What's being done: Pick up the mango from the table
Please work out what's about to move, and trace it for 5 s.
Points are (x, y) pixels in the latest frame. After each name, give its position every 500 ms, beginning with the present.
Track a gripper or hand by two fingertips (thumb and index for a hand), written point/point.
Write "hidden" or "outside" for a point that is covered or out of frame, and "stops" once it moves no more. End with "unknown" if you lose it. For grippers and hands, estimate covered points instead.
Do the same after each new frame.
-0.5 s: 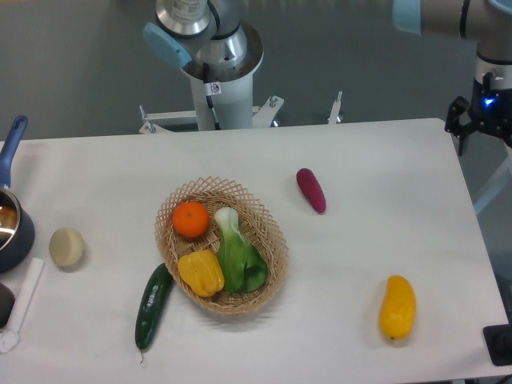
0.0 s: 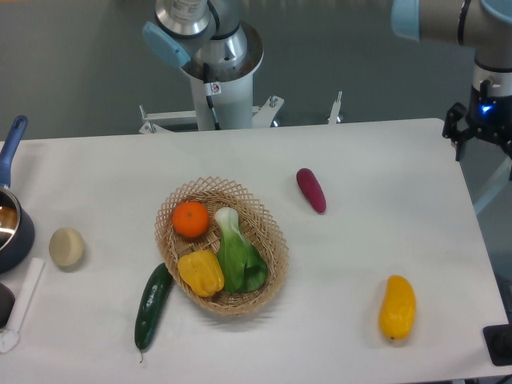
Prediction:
yellow bell pepper: (201, 272) (201, 272) (201, 272) (201, 272) (201, 272) (201, 272) (201, 272) (201, 272) (161, 283) (110, 297) (107, 289)
human hand: outside outside outside outside outside outside outside (198, 297)/(214, 279) (160, 297)/(173, 281) (112, 297)/(120, 284) (139, 323)/(150, 298)
gripper: outside/(462, 159) (493, 202)/(442, 185) (461, 241)/(412, 227) (438, 282)/(390, 270) (429, 295)/(383, 282) (427, 307)/(381, 293) (424, 308)/(379, 294) (420, 313)/(375, 298) (421, 312)/(377, 298) (416, 314)/(380, 303) (407, 313)/(389, 307)

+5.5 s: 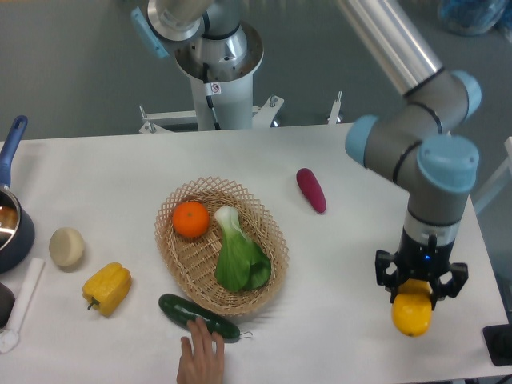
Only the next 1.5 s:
yellow mango: (412, 305) (406, 277) (391, 252) (386, 245)
gripper: (420, 307)/(398, 303) (422, 282)/(396, 280) (399, 248)/(371, 246) (397, 248)/(369, 246)

